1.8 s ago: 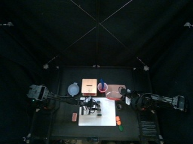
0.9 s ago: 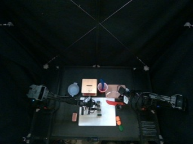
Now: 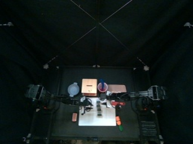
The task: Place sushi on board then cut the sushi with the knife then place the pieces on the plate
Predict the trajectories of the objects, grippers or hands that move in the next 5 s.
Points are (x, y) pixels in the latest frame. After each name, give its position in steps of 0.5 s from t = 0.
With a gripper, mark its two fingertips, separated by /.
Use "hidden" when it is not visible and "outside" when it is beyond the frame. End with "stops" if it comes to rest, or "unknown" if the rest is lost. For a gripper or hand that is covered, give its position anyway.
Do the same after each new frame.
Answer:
dark green sushi piece: (98, 103) (98, 103) (98, 103) (102, 100) (109, 95) (111, 92) stops
robot's right gripper: (104, 106)/(104, 100) (100, 106)/(100, 100) (99, 105)/(99, 100) (101, 103)/(101, 99) (110, 97)/(111, 94) (112, 94)/(113, 89) (111, 96)/(112, 90) (104, 105)/(104, 99) (101, 109)/(100, 103) (100, 109)/(100, 103) (100, 108)/(100, 105)

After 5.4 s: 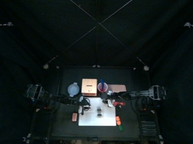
dark green sushi piece: (105, 102) (114, 94) (115, 93) (115, 93) hidden (115, 93) stops
dark green sushi piece: (99, 111) (99, 111) (99, 111) (99, 111) (99, 111) (99, 111) (99, 111) (104, 105) (113, 95) (118, 91) (119, 90)
robot's right gripper: (105, 104)/(105, 100) (115, 96)/(116, 93) (116, 96)/(118, 92) (115, 97)/(117, 92) (107, 107)/(107, 101) (102, 113)/(102, 107) (100, 114)/(100, 107) (101, 111)/(101, 108) (110, 100)/(111, 96) (119, 92)/(122, 89) (119, 93)/(122, 88)

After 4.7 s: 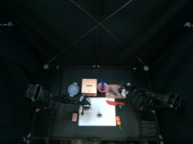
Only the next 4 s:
dark green sushi piece: (100, 115) (100, 115) (100, 115) (100, 114) (102, 113) (103, 111) (113, 102) (120, 94) (120, 94)
robot's right gripper: (120, 93)/(123, 89) (117, 94)/(119, 90) (108, 109)/(108, 103) (103, 117)/(103, 110) (101, 118)/(101, 112) (104, 113)/(104, 109) (114, 100)/(115, 96) (121, 96)/(123, 93) (121, 97)/(123, 92)

